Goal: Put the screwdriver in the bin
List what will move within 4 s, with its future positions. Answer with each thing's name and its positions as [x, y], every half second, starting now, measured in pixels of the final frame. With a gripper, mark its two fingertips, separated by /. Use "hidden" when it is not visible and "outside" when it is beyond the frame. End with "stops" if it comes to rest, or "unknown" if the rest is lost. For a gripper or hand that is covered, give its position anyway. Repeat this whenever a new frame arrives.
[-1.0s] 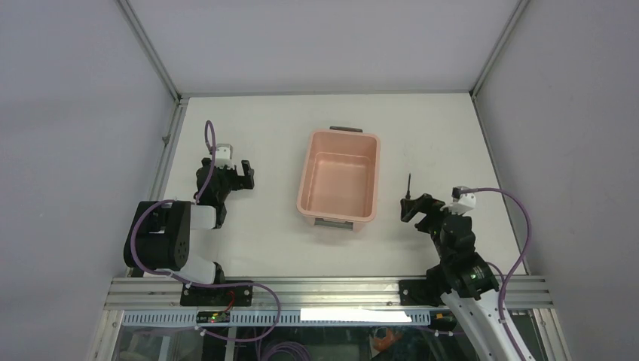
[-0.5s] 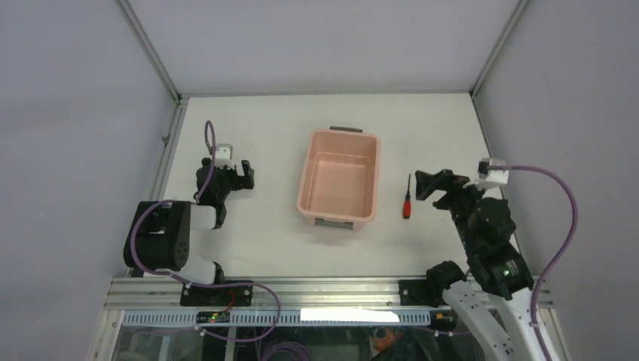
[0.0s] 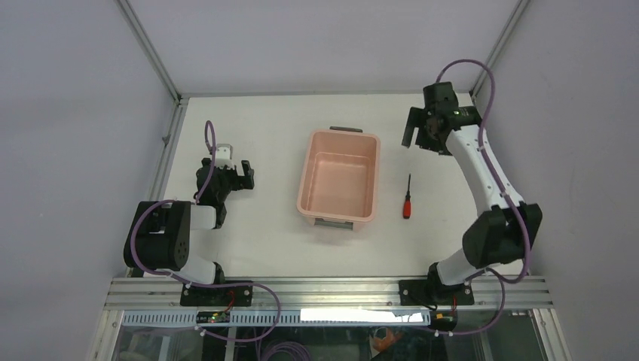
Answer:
red-handled screwdriver: [407, 197] [407, 197] [406, 183] [386, 165] [348, 187] [342, 195] stops
robot's right gripper: [409, 145]/[439, 151] [403, 206]/[410, 207] [412, 188]/[415, 188] [368, 165]/[373, 165] [336, 189]/[340, 189] [331, 205]/[349, 204] [322, 175]/[353, 173] [374, 150]/[406, 152] [398, 192]/[424, 201]

